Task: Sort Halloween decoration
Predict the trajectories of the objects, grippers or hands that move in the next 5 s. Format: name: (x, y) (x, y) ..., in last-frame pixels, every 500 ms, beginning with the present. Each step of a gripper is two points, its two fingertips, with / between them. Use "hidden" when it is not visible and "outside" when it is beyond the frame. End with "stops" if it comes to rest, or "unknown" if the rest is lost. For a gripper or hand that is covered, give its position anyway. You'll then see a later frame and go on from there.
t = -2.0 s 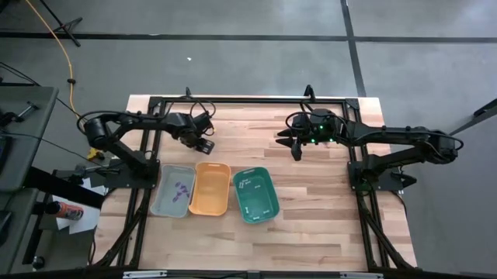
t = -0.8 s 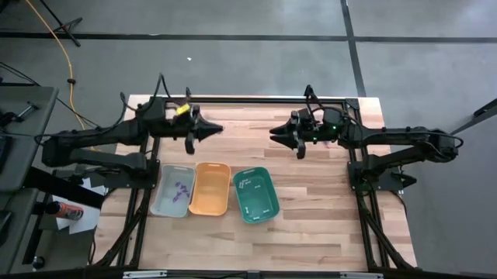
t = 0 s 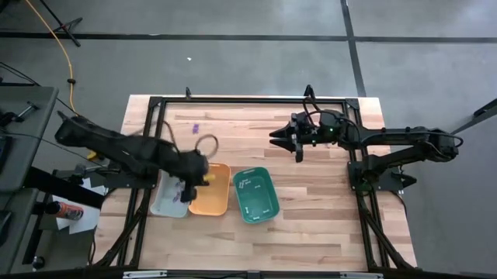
robot's left gripper: (207, 183)/(207, 183) (208, 193)/(208, 193) (213, 188)/(212, 192) (221, 118)/(224, 125) (242, 130)/(242, 132) (242, 131)/(242, 131) (241, 129)/(241, 129) stops
robot's right gripper: (270, 140)/(270, 135) (270, 141)/(270, 135) (270, 141)/(270, 136) (270, 138)/(269, 132) (270, 137)/(269, 131) (269, 133)/(270, 127) (314, 129)/(319, 126) (315, 137)/(320, 136) (312, 140)/(317, 138) (315, 139)/(315, 139) (296, 131)/(296, 131)

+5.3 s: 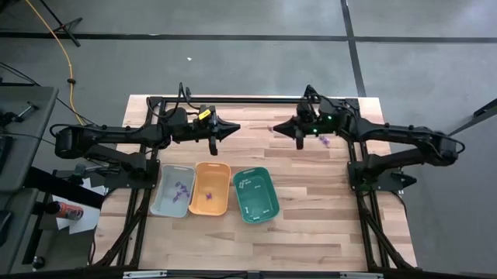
small purple decoration: (270, 129) (266, 136) (245, 154) (219, 182) (205, 198) stops
robot's left gripper: (240, 127)/(240, 127) (240, 127)/(240, 127) (230, 104)/(230, 104) (212, 93)/(212, 93) (212, 102)/(212, 102) (208, 103)/(208, 103) (215, 105)/(215, 105) stops
robot's right gripper: (274, 128)/(274, 128) (269, 136)/(269, 136) (248, 154)/(248, 154) (211, 185)/(211, 185) (206, 191)/(206, 191) (247, 170)/(247, 170) (289, 200)/(289, 200) (279, 209)/(279, 209) (264, 209)/(264, 209) (272, 188)/(272, 188) (269, 181)/(269, 181)

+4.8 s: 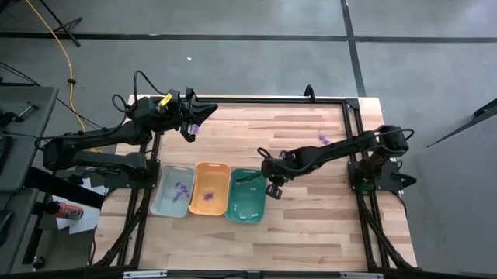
robot's left gripper: (218, 106)/(218, 106) (218, 106)/(218, 106) (218, 106)/(218, 106) (220, 109)/(220, 109) (224, 116)/(224, 116) (228, 124)/(228, 124) (228, 126)/(228, 126) (225, 113)/(225, 113) (192, 121)/(198, 122) (191, 131)/(199, 132) (193, 135)/(194, 135)
robot's right gripper: (271, 178)/(271, 178) (266, 181)/(266, 181) (263, 172)/(263, 172) (288, 152)/(288, 152) (295, 139)/(295, 139) (280, 124)/(280, 124) (264, 126)/(264, 126) (265, 131)/(265, 131) (266, 125)/(266, 125) stops

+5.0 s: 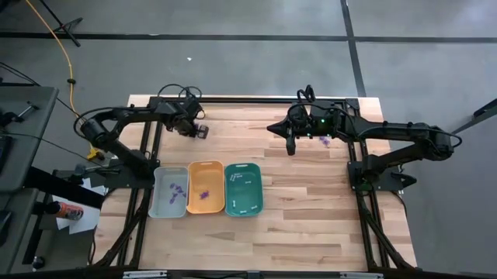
small purple decoration: hidden hidden (222, 121) (218, 139) hidden hidden hidden hidden (201, 183) stops
robot's left gripper: (193, 135)/(194, 135) (205, 120)/(205, 120) (221, 122)/(221, 122) (222, 122)/(222, 122) (201, 170)/(201, 170) (199, 183)/(199, 183) (198, 182)/(198, 183) (202, 170)/(202, 178) (231, 122)/(232, 125) (239, 130)/(239, 130) (239, 130)/(239, 130)

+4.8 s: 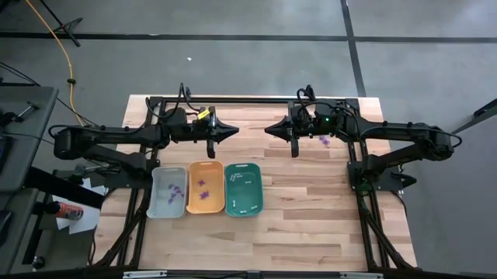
small purple decoration: (325, 142) hidden hidden hidden hidden hidden hidden hidden (248, 126) (243, 134) (225, 158)
robot's left gripper: (239, 130)/(239, 130) (239, 131)/(239, 131) (239, 133)/(239, 133) (239, 133)/(239, 133) (239, 133)/(239, 133) (239, 133)/(239, 133) (238, 124)/(238, 124) (237, 125)/(237, 125) (237, 129)/(237, 129) (235, 127)/(235, 127) (210, 100)/(210, 100)
robot's right gripper: (265, 130)/(265, 130) (281, 106)/(281, 106) (318, 139)/(323, 137) (324, 142)/(332, 139) (323, 144)/(330, 141) (326, 148)/(326, 148) (305, 160)/(305, 160) (256, 145)/(256, 145) (249, 128)/(249, 128) (249, 129)/(249, 129) (225, 164)/(225, 164)

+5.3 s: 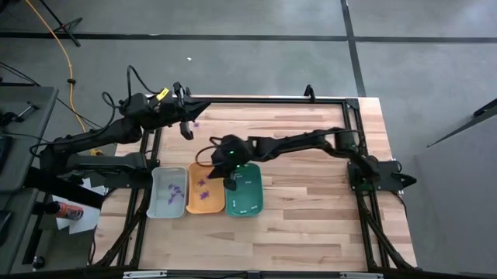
small purple decoration: (207, 177) (206, 181) (208, 183) (209, 187) stops
robot's left gripper: (211, 102)/(211, 102) (211, 102)/(211, 102) (211, 101)/(211, 101) (210, 100)/(210, 100) (210, 99)/(210, 99) (211, 100)/(211, 100) (231, 125)/(231, 125) (234, 126)/(234, 126) (234, 126)/(234, 126) (234, 126)/(234, 126) (220, 102)/(221, 103)
robot's right gripper: (210, 177)/(210, 177) (208, 181)/(208, 181) (209, 181)/(209, 178) (229, 180)/(226, 172) (265, 171)/(262, 166) (269, 145)/(269, 140) (265, 126)/(265, 123) (265, 126)/(265, 126) stops

